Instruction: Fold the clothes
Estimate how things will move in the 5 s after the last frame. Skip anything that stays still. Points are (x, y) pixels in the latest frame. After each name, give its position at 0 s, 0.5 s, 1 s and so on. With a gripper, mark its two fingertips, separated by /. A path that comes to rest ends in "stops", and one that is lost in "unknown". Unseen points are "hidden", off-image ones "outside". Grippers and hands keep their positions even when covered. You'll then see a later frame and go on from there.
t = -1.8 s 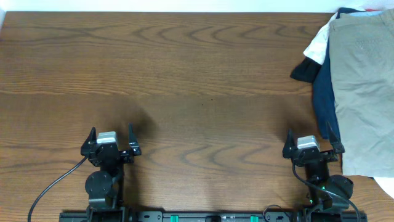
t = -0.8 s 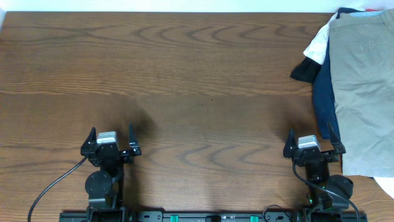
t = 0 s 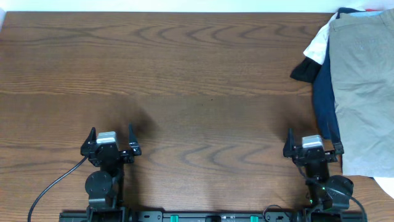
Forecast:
khaki shorts: (368, 93) (368, 93) (368, 93) (368, 93) (368, 93) (368, 93) (368, 93) (354, 94) (331, 96) (326, 97) (326, 97)
left gripper: (94, 127)/(130, 124) (98, 132)/(132, 125) (106, 132)/(136, 126) (111, 128)/(138, 123) (113, 125)/(139, 121) stops
right gripper: (290, 128)/(328, 124) (295, 127)/(331, 130) (300, 115)/(333, 117) (300, 100)/(331, 102) (313, 70)/(340, 74) (323, 63)/(345, 68) (324, 70)/(343, 75) (293, 79)/(311, 76) (241, 91)/(260, 74) (225, 96)/(247, 85) (228, 81)/(251, 74)

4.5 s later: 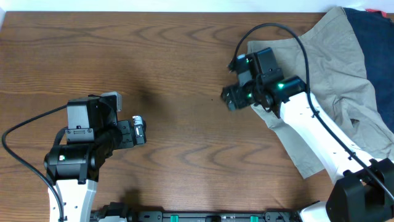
khaki shorts: (326, 97) (326, 97) (326, 97) (322, 98) (270, 119) (223, 94) (219, 88) (223, 90) stops
left gripper: (114, 123)/(140, 119) (114, 123)/(140, 119) (114, 123)/(140, 119) (114, 123)/(140, 119) (114, 123)/(140, 119) (114, 123)/(140, 119) (109, 123)/(134, 117) (102, 123)/(125, 114) (95, 124)/(118, 112) (91, 125)/(113, 112) (91, 125)/(113, 112)
right gripper: (225, 96)/(247, 85) (228, 81)/(251, 74) (238, 75)/(255, 71) (243, 74)/(250, 72) (203, 89)/(206, 87) (229, 50)/(233, 48) (219, 67)/(228, 61) (194, 103)/(209, 91) (180, 122)/(197, 108) (180, 117)/(196, 104) (175, 119)/(192, 106)

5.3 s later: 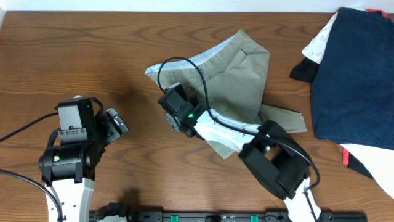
khaki shorts: (225, 92) (225, 92) (229, 89) (232, 85) (233, 86) (233, 83) (234, 75) (240, 78) (241, 81) stops
left gripper: (91, 125)/(113, 112) (91, 125)/(113, 112) (91, 125)/(113, 112) (91, 125)/(113, 112) (91, 125)/(113, 112) (91, 125)/(113, 112) (91, 125)/(113, 112) (91, 124)/(113, 111) (95, 114)/(116, 100) (113, 99)/(132, 85) (141, 95)/(158, 81)
right gripper: (175, 123)/(190, 112) (186, 123)/(190, 120) (210, 99)/(214, 96) (288, 60)/(300, 59) (267, 80)/(290, 77) (249, 76)/(267, 72) (257, 35)/(262, 33) (299, 57)/(308, 57) (284, 73)/(301, 70) (258, 85)/(278, 76) (257, 89)/(278, 80)

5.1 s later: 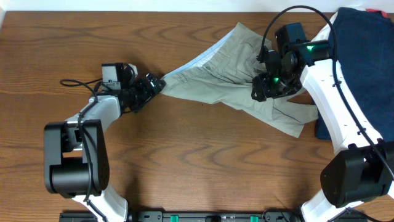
khaki shorts: (241, 81) (239, 81) (218, 82) (191, 86) (188, 88) (188, 87) (190, 84) (191, 81) (191, 81) (191, 75) (202, 88)
left gripper: (147, 94)/(164, 81) (156, 85)/(163, 80) (136, 82)/(139, 80) (111, 92)/(113, 90) (108, 100)/(111, 97) (108, 99)/(110, 96) (106, 93)/(108, 91) (104, 90)/(106, 88) (104, 90)/(106, 88) (106, 79)/(108, 76) (108, 106)/(116, 100)
right gripper: (257, 90)/(278, 81) (256, 94)/(276, 86) (255, 93)/(276, 87) (240, 83)/(260, 77) (206, 81)/(223, 69) (211, 75)/(219, 70) (252, 62)/(266, 61) (260, 82)/(278, 79) (239, 120)/(252, 112) (270, 99)/(273, 96) (295, 106)/(299, 96)

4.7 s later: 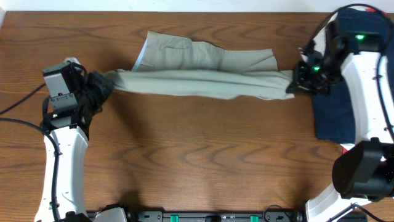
khaki shorts: (196, 70) (204, 97) (209, 115) (209, 115) (209, 115) (209, 115) (209, 115) (209, 115) (212, 116) (215, 117) (215, 117)
left gripper: (109, 80)/(111, 77) (108, 120)/(118, 112) (112, 141)/(126, 129) (123, 123)/(137, 111) (134, 107)/(146, 95) (141, 102)/(145, 98) (142, 101)/(145, 99) (142, 101)/(145, 99) (140, 101)/(143, 99) (134, 103)/(139, 97) (122, 128)/(132, 118)
right gripper: (288, 89)/(291, 86) (298, 114)/(303, 101) (301, 124)/(306, 105) (287, 104)/(292, 88) (274, 87)/(279, 74) (274, 90)/(277, 84) (275, 89)/(276, 86) (274, 87)/(275, 84) (281, 96)/(282, 93) (289, 110)/(294, 101) (296, 109)/(309, 94)

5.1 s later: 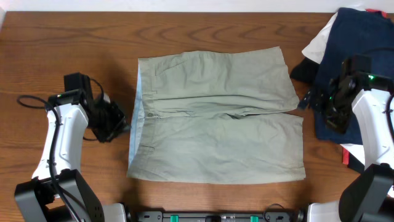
khaki shorts: (215, 117) (215, 117) (214, 113) (213, 110) (215, 109) (215, 109) (214, 110) stops
left gripper: (118, 136)/(130, 126) (127, 165)/(139, 155) (133, 147)/(140, 141) (134, 134)/(138, 130) (133, 146)/(141, 138) (130, 179)/(142, 163) (134, 178)/(144, 165) (138, 178)/(144, 168) (139, 176)/(144, 170) (139, 175)/(143, 170) (137, 172)/(141, 168)
right gripper: (299, 108)/(314, 93) (266, 145)/(282, 133) (261, 128)/(268, 122) (260, 119)/(264, 114) (261, 125)/(273, 117) (269, 144)/(292, 158) (270, 151)/(291, 171) (271, 157)/(289, 178) (273, 160)/(283, 174) (275, 162)/(281, 170) (281, 162)/(284, 165)

